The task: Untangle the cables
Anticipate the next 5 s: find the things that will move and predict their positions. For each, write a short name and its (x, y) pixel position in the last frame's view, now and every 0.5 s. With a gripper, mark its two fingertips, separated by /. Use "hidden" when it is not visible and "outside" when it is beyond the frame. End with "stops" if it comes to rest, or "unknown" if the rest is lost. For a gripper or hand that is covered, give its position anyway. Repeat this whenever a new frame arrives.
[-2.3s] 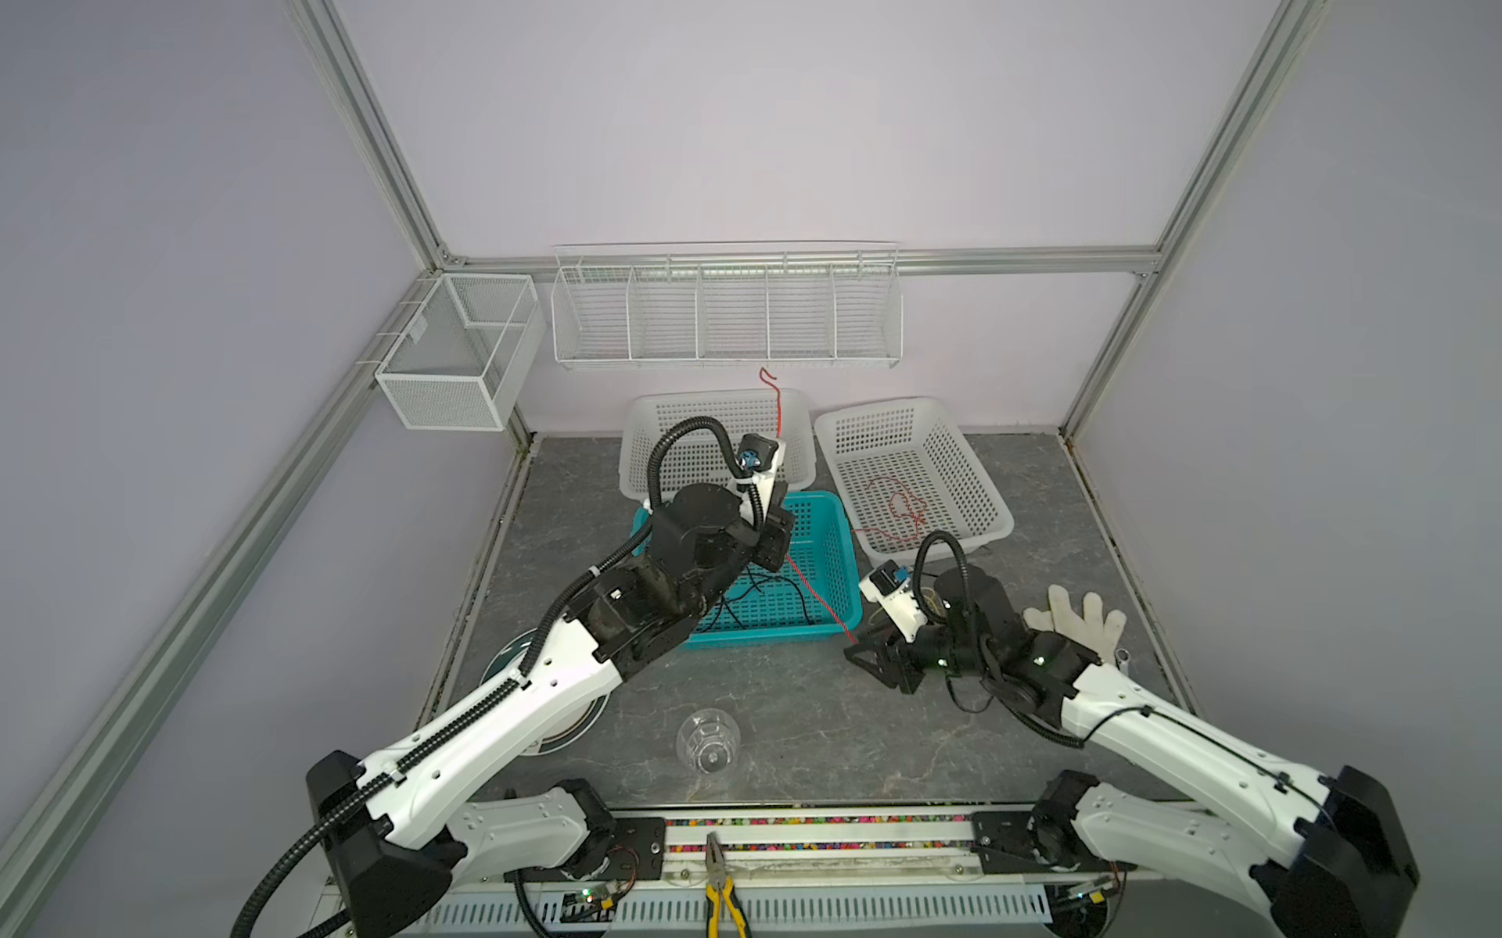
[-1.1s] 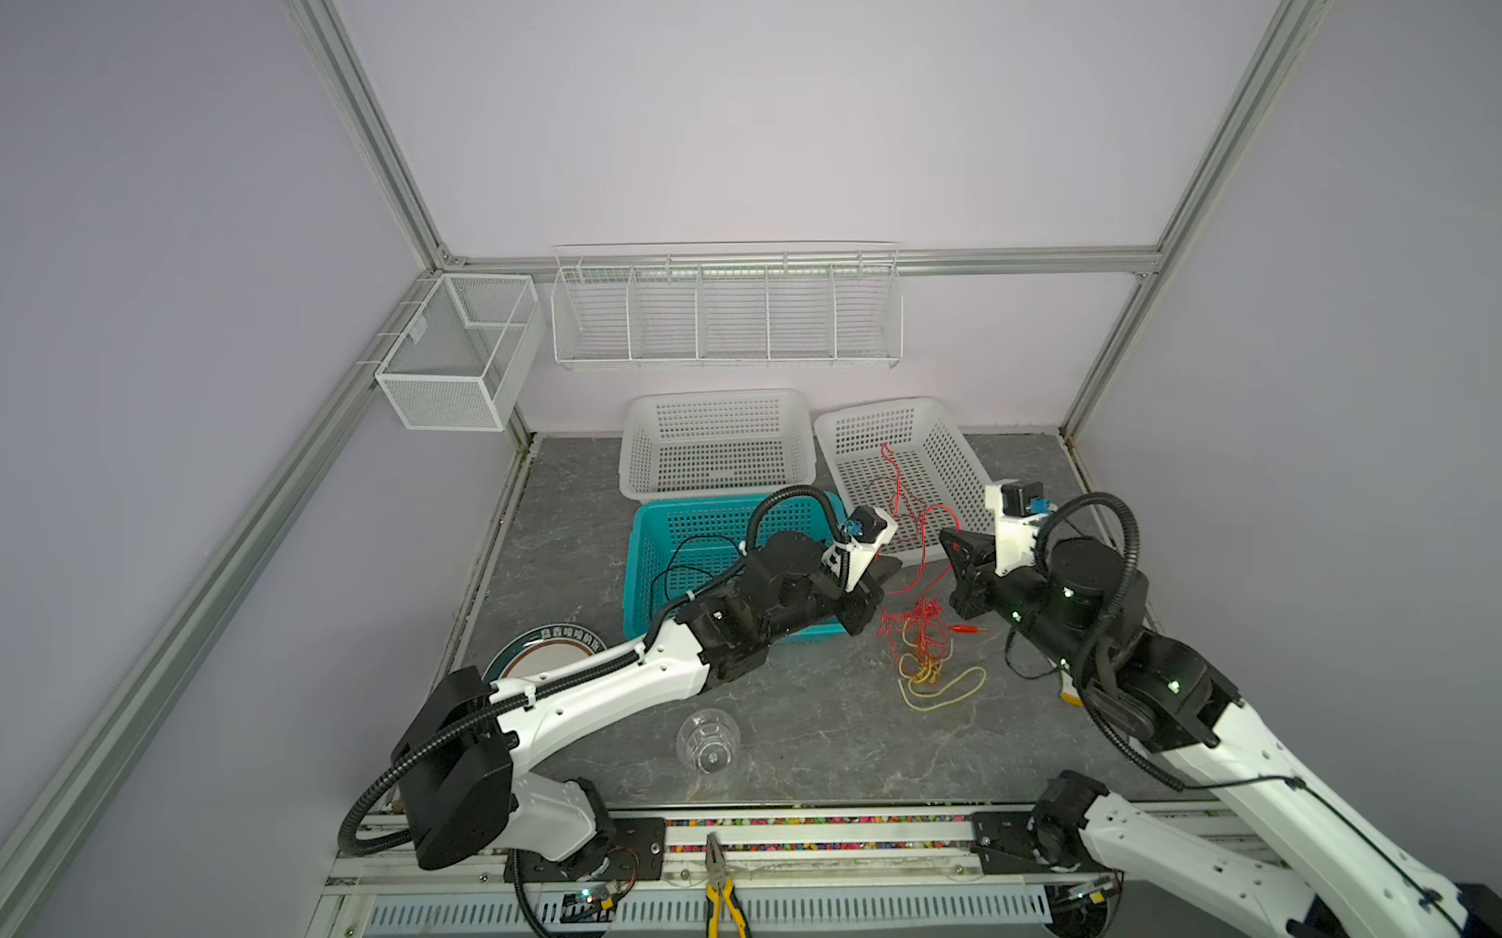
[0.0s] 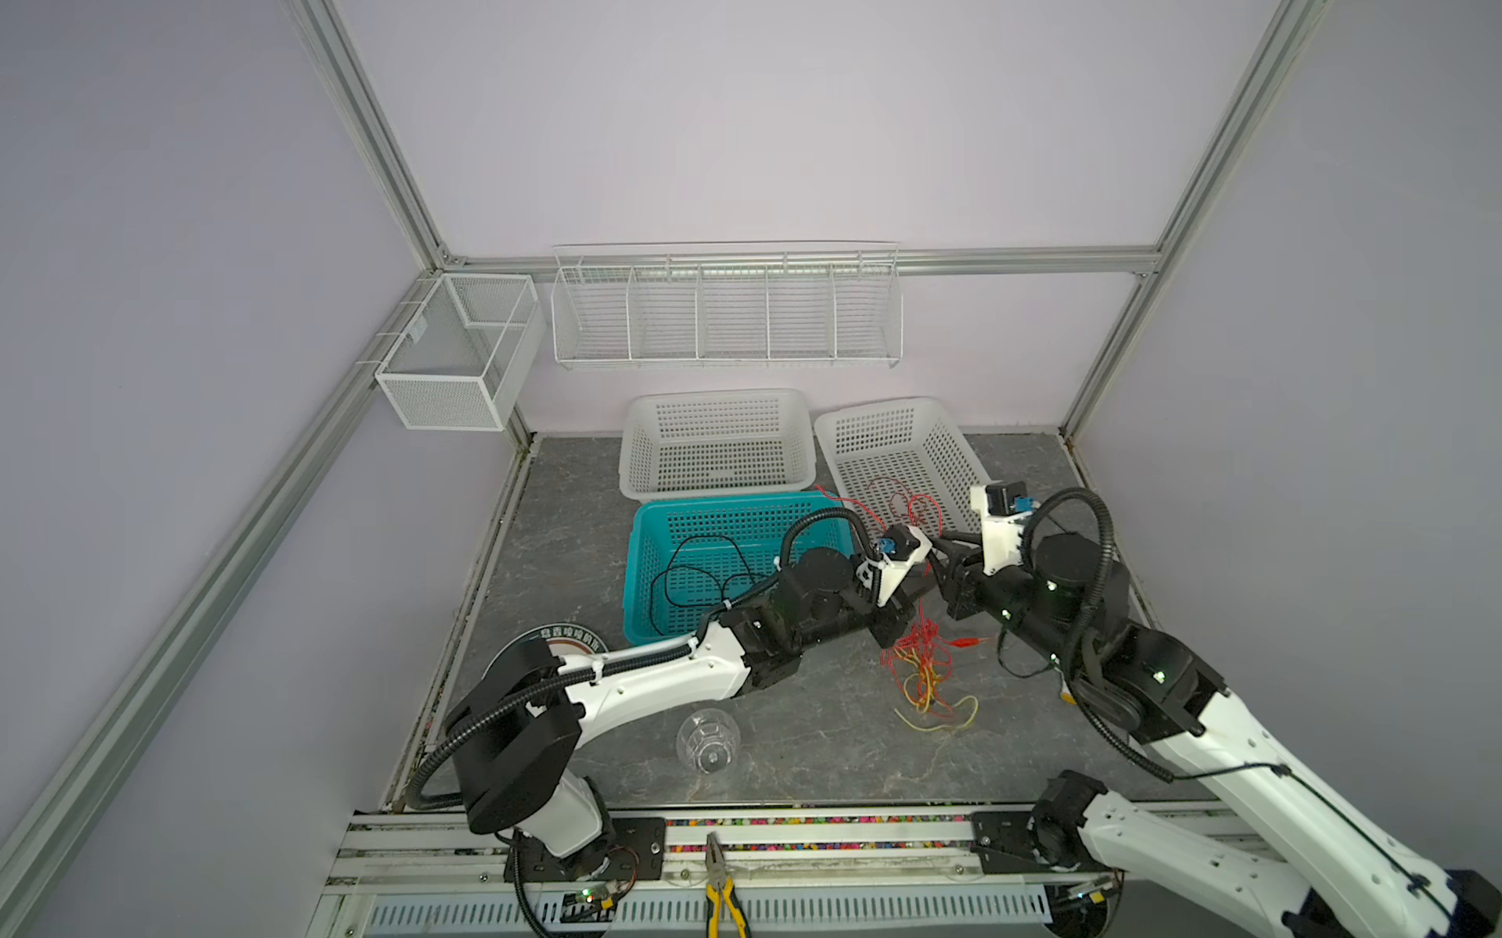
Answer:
thin red cable: (897, 530) (894, 514) (895, 507) (890, 506) (873, 499) (851, 483) (829, 467) (882, 464) (899, 453) (889, 467) (886, 472)
red cable with clips: (925, 638) (915, 619) (918, 612) (927, 600) (937, 593) (931, 606) (925, 619) (929, 596) (932, 626) stops
yellow cable: (934, 696) (927, 664) (918, 659) (926, 647) (942, 632) (945, 649) (948, 666) (908, 638) (922, 664) stops
yellow cable: (922, 680) (913, 652) (911, 650) (925, 643) (946, 640) (947, 660) (948, 680) (899, 647) (908, 671) stops
left gripper: (925, 577)/(929, 584) (920, 558)/(925, 563) (922, 554)/(926, 558) (910, 560)/(915, 565) (886, 556)/(891, 561) (863, 536)/(868, 541) (840, 516)/(845, 521) (899, 492)/(904, 497) (915, 462)/(920, 467) (911, 492)/(920, 497) (918, 485)/(940, 497)
right gripper: (932, 542)/(929, 558) (955, 598)/(958, 617) (921, 624)/(926, 641) (925, 617)/(929, 625) (940, 618)/(943, 625) (938, 621)/(941, 628) (936, 624)/(939, 631) (936, 605)/(939, 612) (946, 638)/(948, 645) stops

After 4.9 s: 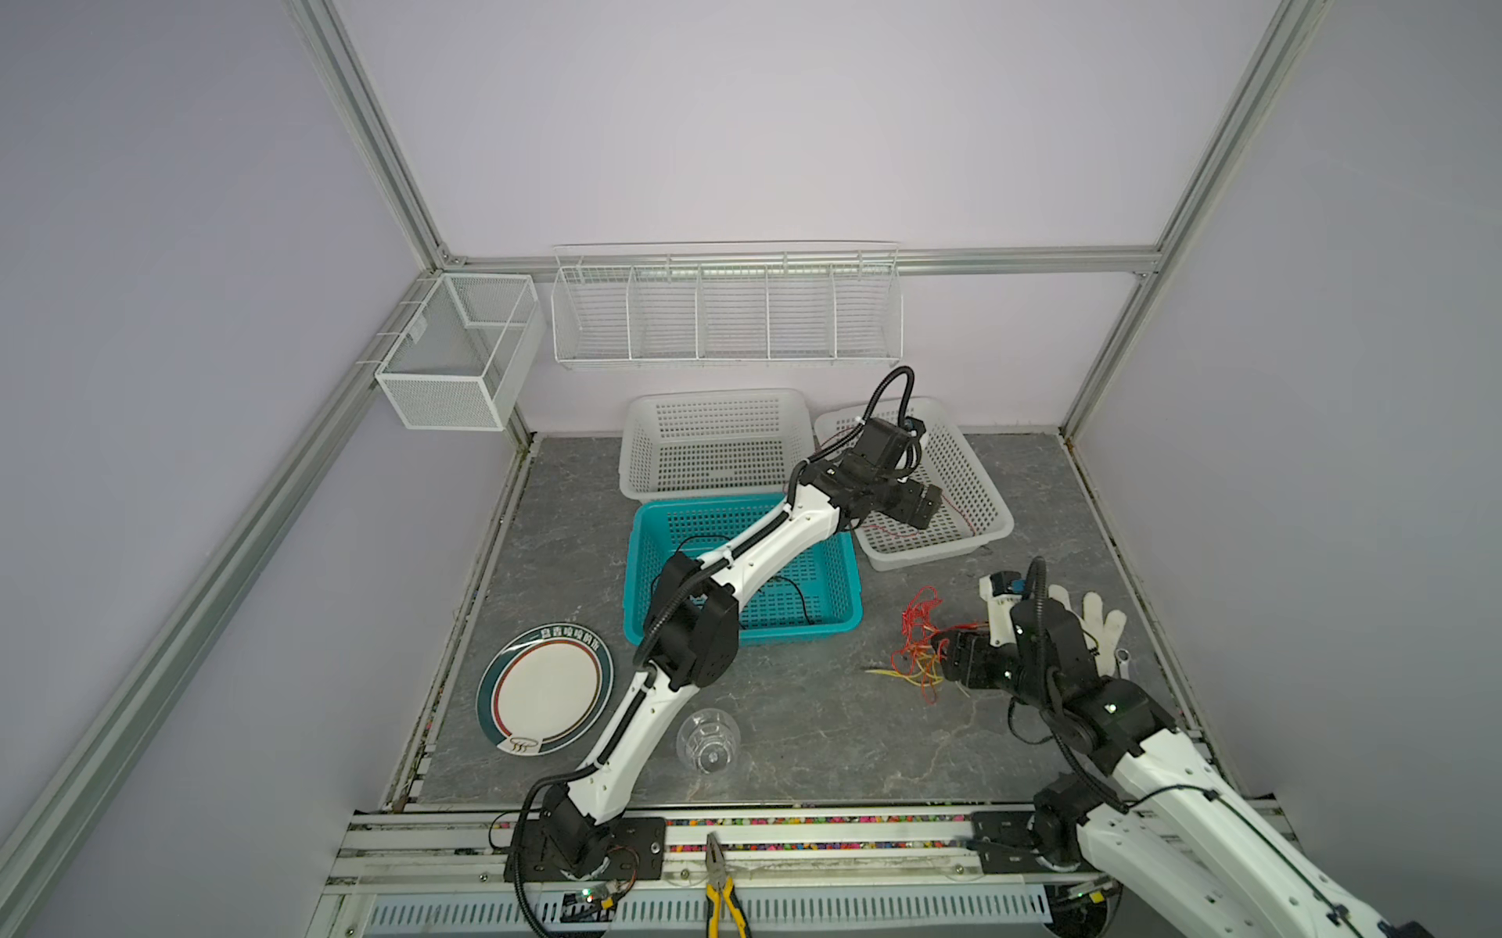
red cable with clips: (927, 631) (925, 631) (914, 620) (906, 640) (891, 663) stops
yellow cable: (918, 664) (915, 664) (909, 653) (899, 660) (883, 679) (880, 689) stops
yellow cable: (904, 673) (901, 673) (895, 663) (887, 675) (872, 693) stops
left gripper: (918, 485)/(939, 497) (922, 481)/(946, 492) (883, 553)/(902, 569) (894, 585)/(912, 596) (873, 571)/(890, 579) (819, 556)/(839, 562) (789, 549)/(810, 553) stops
right gripper: (939, 640)/(941, 647) (936, 640)/(939, 647) (922, 626)/(924, 633) (913, 623)/(922, 643) (901, 594)/(913, 623) (877, 532)/(886, 556) (863, 491)/(869, 510) (861, 472)/(865, 488) (861, 456)/(863, 467) (893, 470)/(896, 479) (926, 483)/(928, 491)

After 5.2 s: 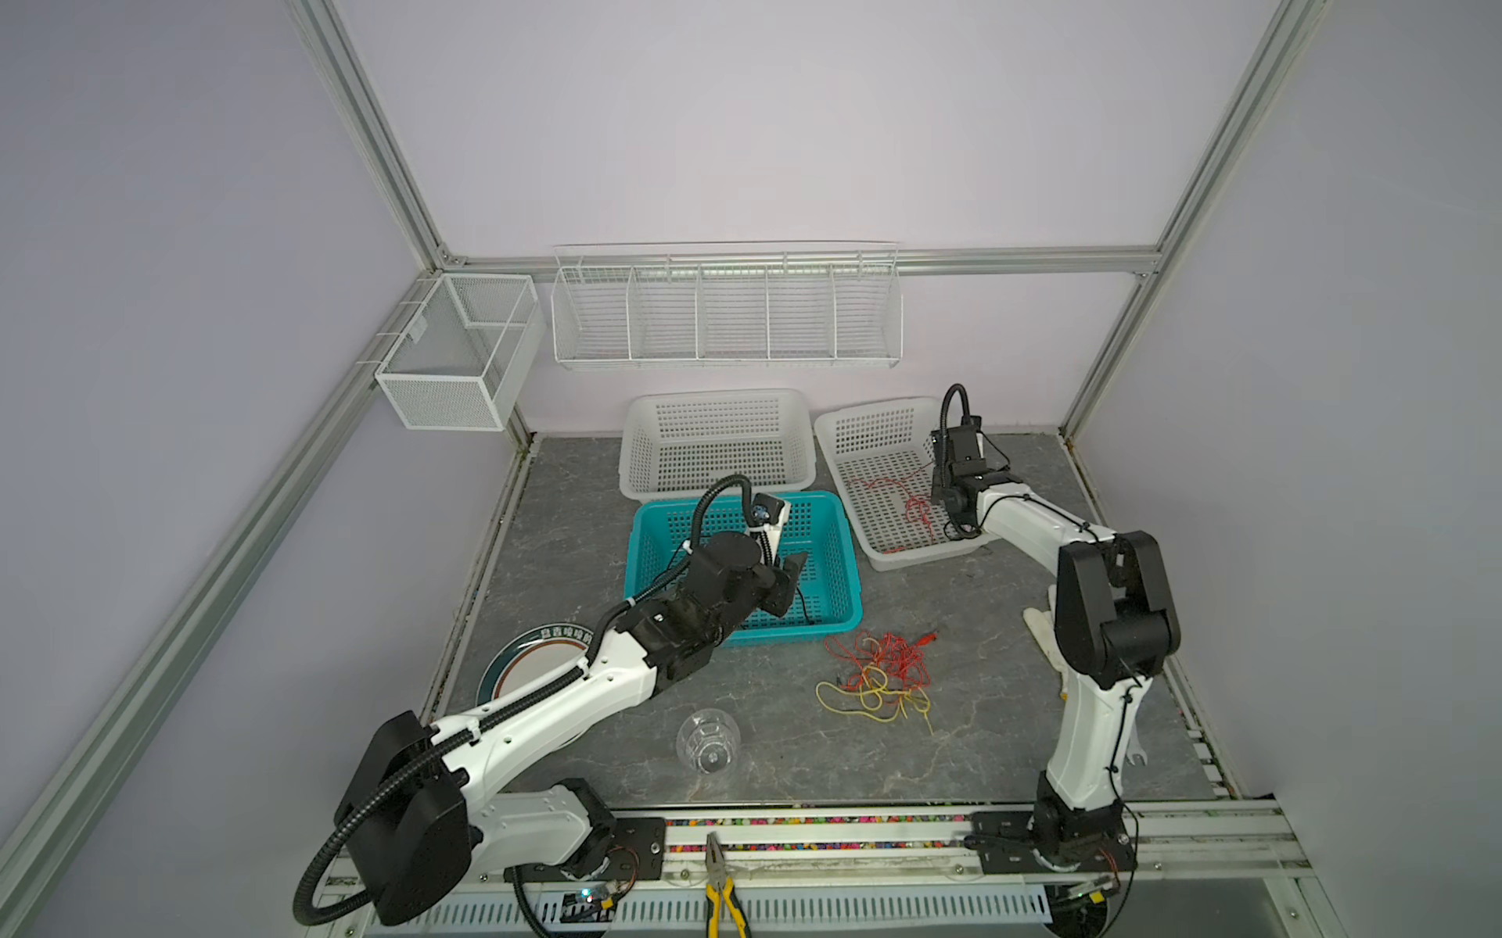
red cable with clips: (889, 659) (889, 659) (889, 659) (889, 659) (889, 659) (889, 660) (900, 649) (918, 628) (936, 606) (949, 594) (958, 586)
yellow cable: (878, 694) (878, 694) (878, 694) (878, 694) (878, 694) (878, 694) (884, 677) (894, 649) (904, 621) (915, 608) (927, 605)
yellow cable: (868, 699) (868, 699) (868, 699) (868, 699) (868, 699) (868, 699) (869, 693) (871, 684) (872, 674) (880, 668) (892, 664)
left gripper: (786, 556)/(807, 560) (790, 556)/(812, 560) (797, 559)/(818, 563) (806, 562)/(827, 567) (810, 564)/(831, 571) (811, 569)/(832, 576) (828, 578)/(846, 585) (856, 592)/(868, 598) (883, 606)/(890, 611) (899, 599)/(904, 604) (908, 577)/(913, 582)
right gripper: (936, 488)/(939, 495) (929, 479)/(933, 497) (921, 499)/(926, 523) (899, 578)/(908, 604) (885, 623)/(897, 647) (887, 638)/(893, 653) (905, 628)/(907, 637) (927, 604)/(929, 612) (949, 580)/(951, 587) (966, 568)/(969, 575) (981, 565)/(983, 572)

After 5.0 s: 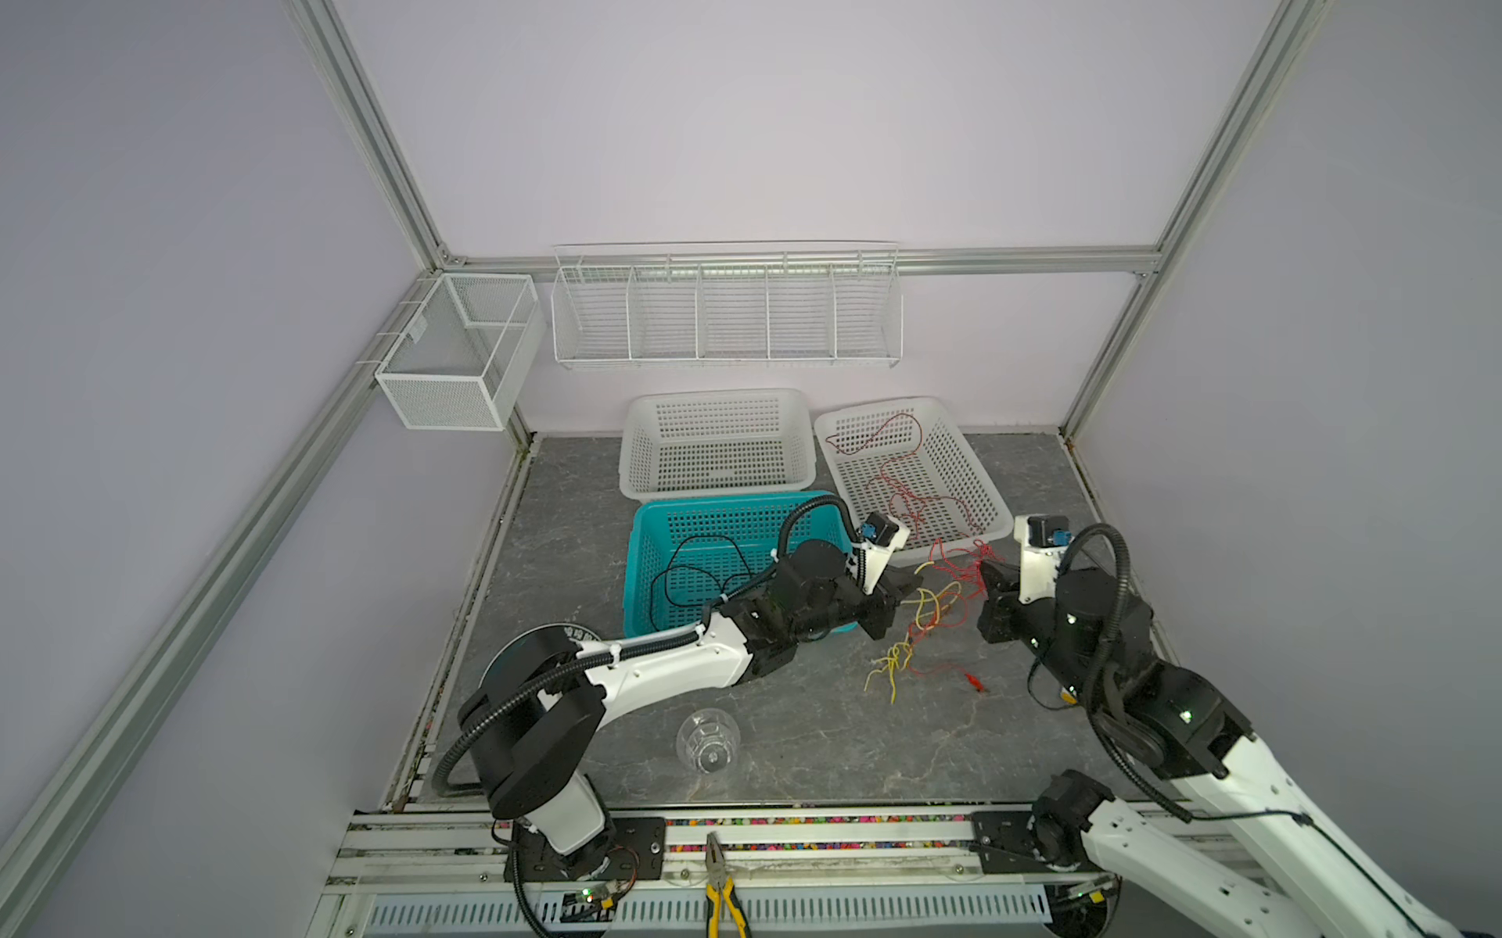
red cable with clips: (958, 586) (945, 585) (919, 571) (904, 559) (905, 546) (907, 535) stops
yellow cable: (927, 605) (916, 606) (896, 610) (884, 606) (874, 591) (870, 573) (892, 555) (906, 550) (906, 549) (900, 545) (868, 527)
yellow cable: (892, 664) (883, 664) (861, 672) (852, 668) (846, 659) (848, 647) (878, 633) (886, 631) (888, 626) (901, 627) (924, 646)
left gripper: (908, 577)/(913, 582) (896, 579)/(900, 583) (876, 584)/(881, 589) (865, 580)/(869, 585) (860, 567)/(865, 571) (861, 551)/(866, 555) (884, 538)/(889, 543) (897, 539)/(901, 544) (897, 538)/(901, 543) (889, 532)/(893, 537) (853, 520)/(857, 525)
right gripper: (981, 565)/(983, 572) (966, 565)/(968, 572) (924, 518)/(926, 526) (905, 504)/(909, 516) (920, 520)/(928, 540) (928, 549)/(942, 579) (911, 591)/(931, 627) (901, 586)/(919, 622) (903, 586)/(914, 609) (925, 604)/(929, 612) (954, 629)/(956, 636)

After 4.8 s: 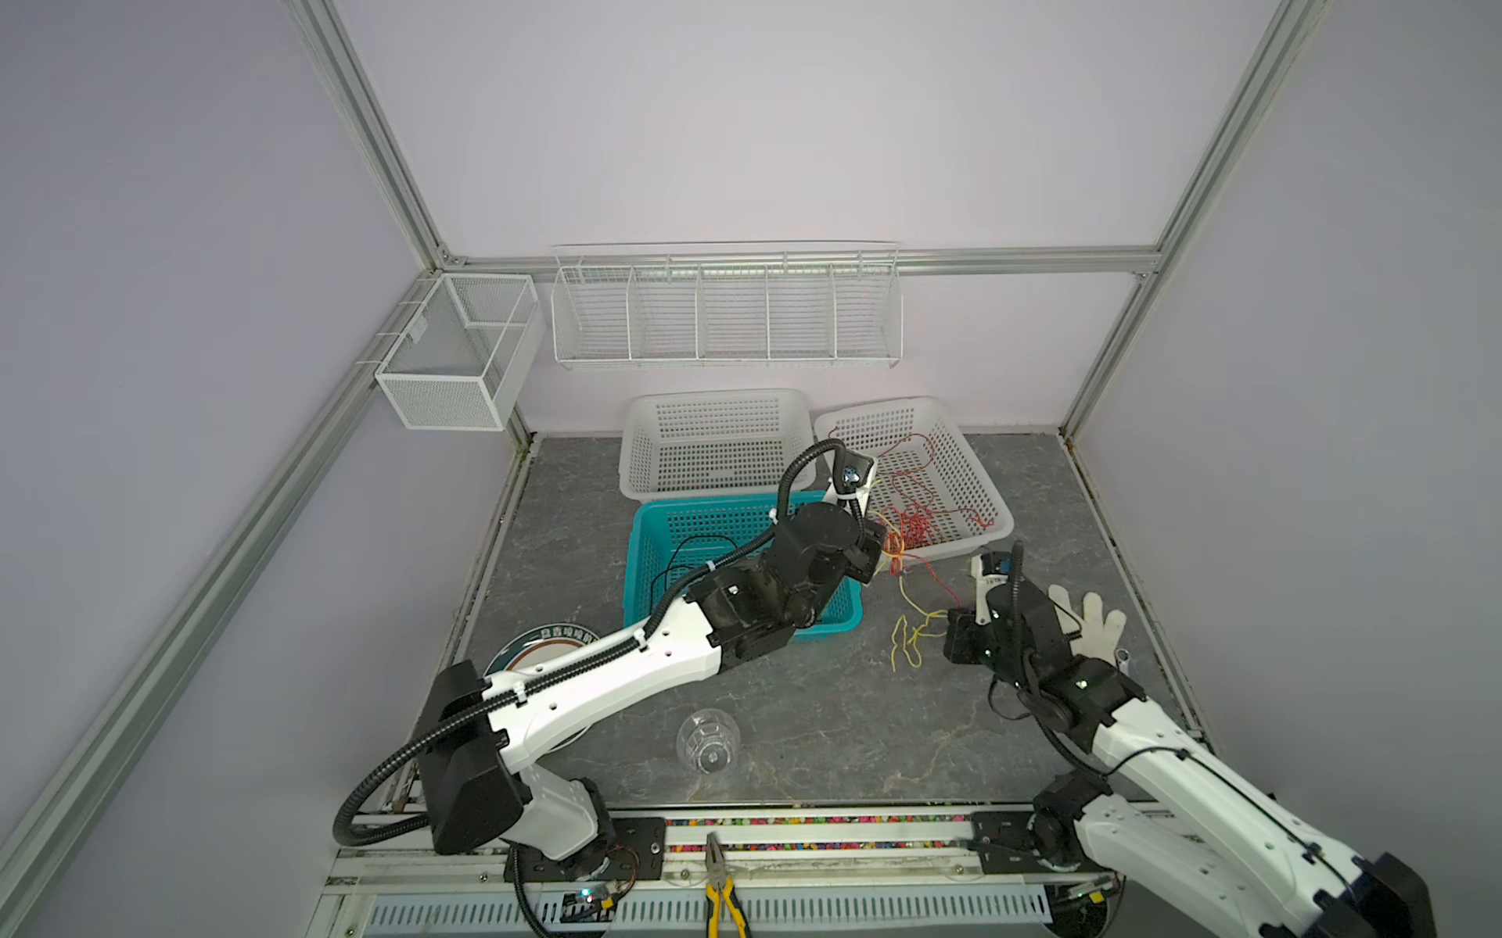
yellow cable: (892, 539) (840, 514) (777, 504) (725, 491) (723, 481) hidden hidden (725, 464) stops
yellow cable: (911, 631) (939, 664) (941, 666) (941, 664) (941, 654) (945, 650) (957, 650) stops
left gripper: (878, 525)/(882, 530) (824, 514)/(829, 518) (739, 507)/(744, 511) (704, 502)/(709, 507) (723, 485)/(727, 490) (739, 465)/(744, 469) (753, 431)/(757, 436) (762, 447)/(771, 451) (756, 446)/(787, 453) (835, 496)/(856, 507) (860, 563)/(879, 579)
right gripper: (948, 624)/(950, 631) (960, 635)/(962, 643) (958, 640)/(960, 647) (960, 631)/(962, 638) (958, 602)/(960, 609) (957, 596)/(959, 603) (953, 596)/(955, 603) (959, 578)/(962, 585) (988, 546)/(991, 553) (975, 485)/(977, 492) (931, 477)/(934, 484)

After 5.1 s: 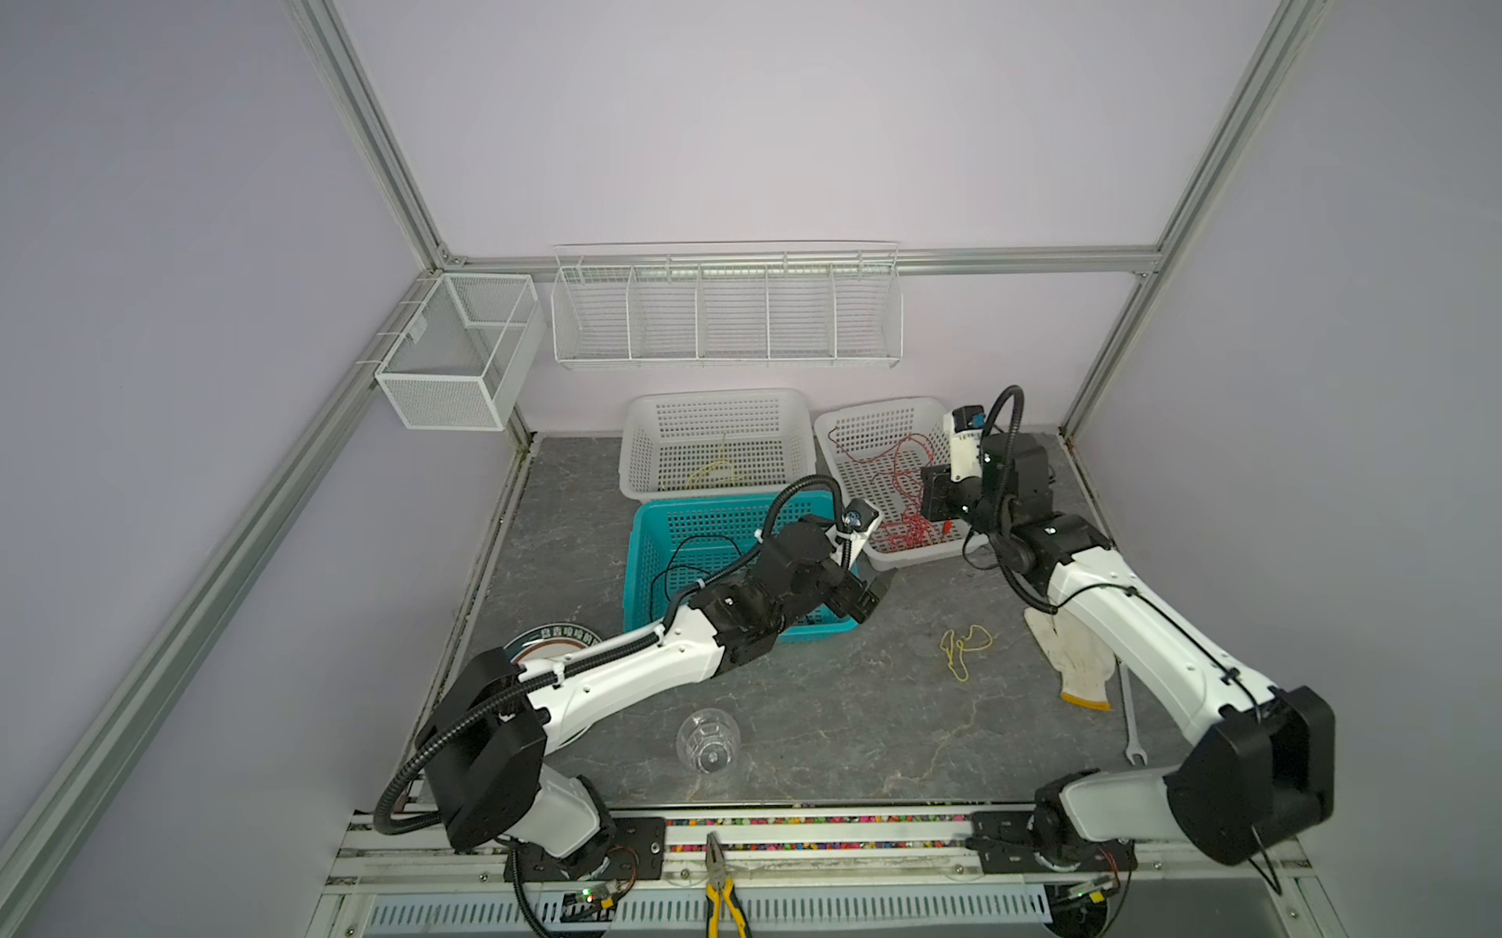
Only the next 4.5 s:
yellow cable: (965, 650) (965, 650) (965, 650) (965, 650) (965, 650) (965, 650) (966, 651) (969, 651) (971, 617) (914, 540)
left gripper: (864, 577)/(882, 593) (890, 599)/(907, 613) (881, 613)/(897, 629) (905, 623)/(920, 639) (943, 632)/(955, 646) (958, 644)/(971, 654) (957, 656)/(965, 660) (955, 658)/(960, 661) (953, 627)/(957, 630) (902, 555)/(906, 560)
right gripper: (922, 476)/(925, 483) (905, 511)/(907, 520) (900, 486)/(906, 507) (938, 502)/(941, 526) (990, 534)/(990, 559) (1014, 546)/(1011, 574) (1013, 549)/(1011, 577) (1016, 554)/(1014, 582) stops

